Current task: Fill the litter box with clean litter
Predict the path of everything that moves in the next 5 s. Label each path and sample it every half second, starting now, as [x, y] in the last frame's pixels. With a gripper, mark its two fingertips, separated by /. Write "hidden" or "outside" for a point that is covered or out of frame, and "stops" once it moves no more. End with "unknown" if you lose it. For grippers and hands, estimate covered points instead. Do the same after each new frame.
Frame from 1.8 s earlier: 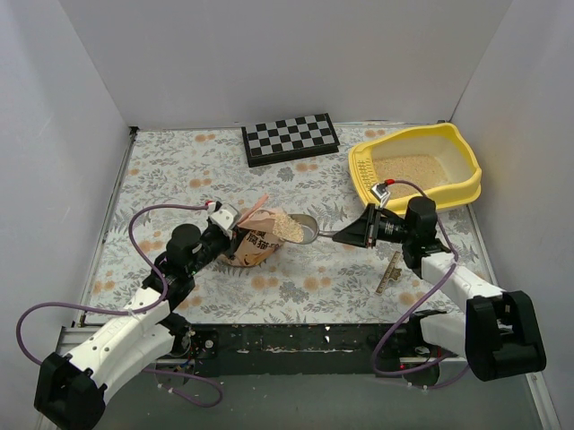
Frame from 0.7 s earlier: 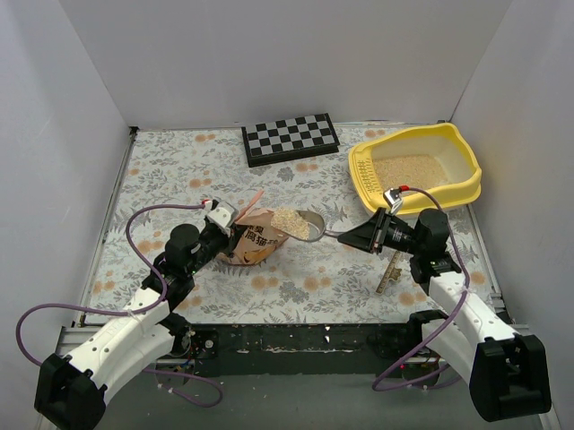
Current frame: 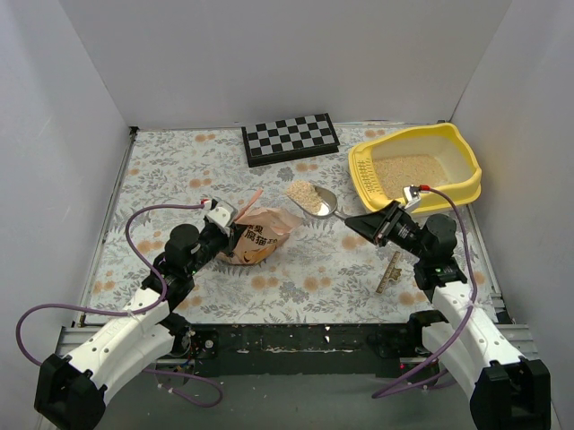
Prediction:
metal scoop: [319, 204] [334, 184] [364, 175] [389, 177] [410, 177] hidden hidden hidden [337, 168] [318, 193] [305, 214]
robot's right gripper: [347, 219]/[347, 221] [358, 202]/[359, 205] [374, 193]/[375, 196] [396, 192]/[398, 195] [410, 182]/[414, 186] [423, 176]/[429, 178] [426, 170]/[433, 170] [407, 158]/[413, 156] [370, 167]/[376, 164] [343, 201]/[346, 197] [330, 217]/[333, 212]

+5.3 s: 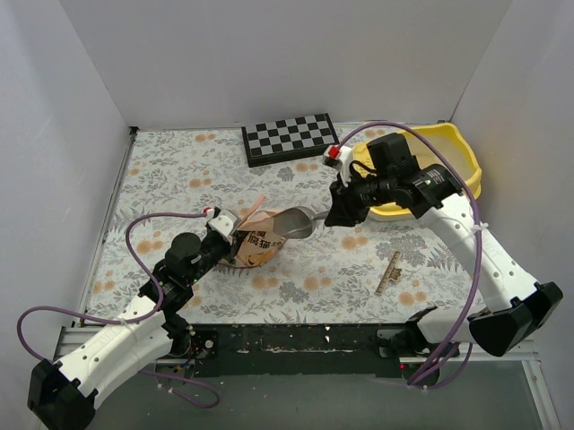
metal scoop: [300, 221] [284, 221] [279, 223] hidden hidden [281, 230] [292, 229] [299, 230] [302, 229] [306, 227] [310, 223]
robot's right gripper: [324, 223]/[326, 218] [298, 216]/[301, 212] [287, 226]/[290, 224] [278, 241]/[280, 241] [279, 235]/[280, 235] [299, 228]/[299, 228] [319, 230]/[319, 231] [328, 239]/[328, 239] [332, 236]/[333, 236] [336, 240]/[336, 239] [340, 237]/[340, 237]

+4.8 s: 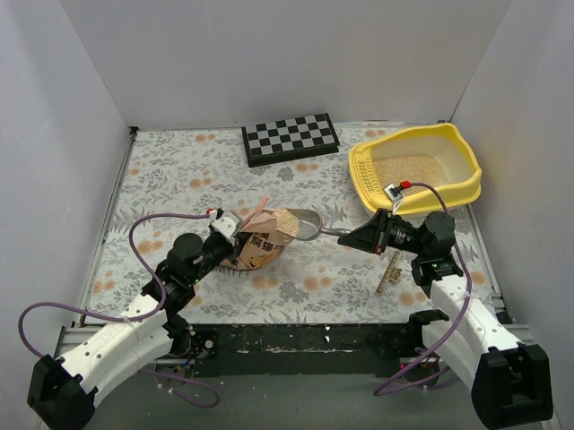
metal scoop: [309, 226] [311, 219] [316, 205] [330, 179] [362, 162] [399, 165] [420, 176] [421, 170] [419, 167] [378, 162] [334, 167]
robot's right gripper: [338, 238]/[339, 238] [341, 234]/[341, 234] [346, 220]/[346, 220] [353, 196]/[354, 197] [373, 177]/[375, 178] [406, 176]/[408, 179] [422, 184]/[426, 186] [426, 169]/[430, 171] [413, 164]/[419, 164] [400, 160]/[405, 159] [352, 178]/[355, 176]

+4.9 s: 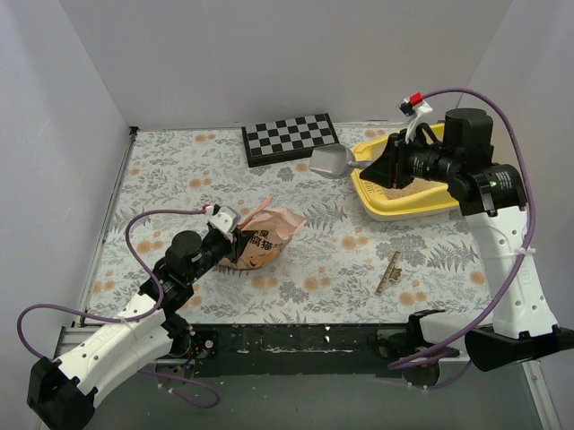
metal scoop: [338, 162] [311, 196] [304, 216] [295, 223] [285, 224] [281, 226] [280, 228] [278, 230] [277, 231] hidden hidden
robot's right gripper: [360, 173]/[364, 171] [331, 204]/[334, 202] [329, 221]/[331, 218] [313, 222]/[315, 220] [307, 226]/[309, 224] [302, 221]/[304, 221] [298, 216]/[303, 216] [294, 220]/[300, 219] [284, 226]/[292, 225] [274, 228]/[281, 228] [276, 227]/[278, 227]

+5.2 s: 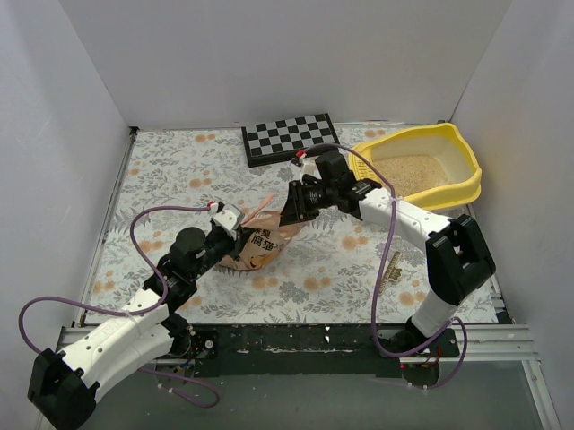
metal scoop: hidden [278, 223] hidden hidden hidden hidden [287, 224] [298, 228] [312, 227] [320, 221] [322, 207]
robot's left gripper: [253, 227]/[254, 228] [252, 226]/[254, 228] [252, 227]/[253, 228] [250, 227]/[252, 228] [248, 229]/[250, 230] [248, 227]/[250, 229] [250, 228]/[252, 229] [258, 235]/[259, 236] [261, 237]/[262, 238] [258, 234]/[260, 236] [253, 230]/[255, 232]
robot's right gripper: [277, 223]/[280, 222] [290, 214]/[293, 212] [277, 222]/[280, 221] [267, 229]/[269, 229] [262, 234]/[264, 235] [276, 228]/[277, 229] [309, 213]/[309, 214] [327, 217]/[328, 218] [345, 222]/[346, 223] [355, 219]/[355, 220] [360, 209]/[359, 211]

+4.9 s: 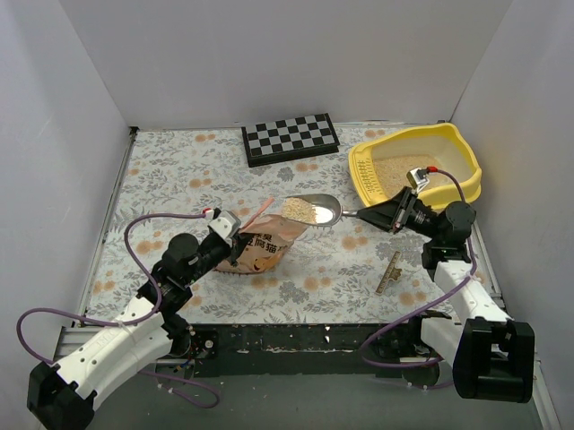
metal scoop: [320, 211] [334, 181] [376, 170] [411, 160] hidden hidden [398, 162] [337, 194] [306, 187] [299, 192] [297, 196]
robot's right gripper: [358, 211]/[358, 212] [371, 190]/[370, 192] [399, 160]/[400, 162] [432, 174]/[435, 177] [438, 173]/[444, 176] [428, 164]/[435, 165] [407, 157]/[413, 157] [353, 201]/[357, 202] [326, 189]/[328, 191] [319, 195]/[321, 198] [313, 195]/[320, 203]

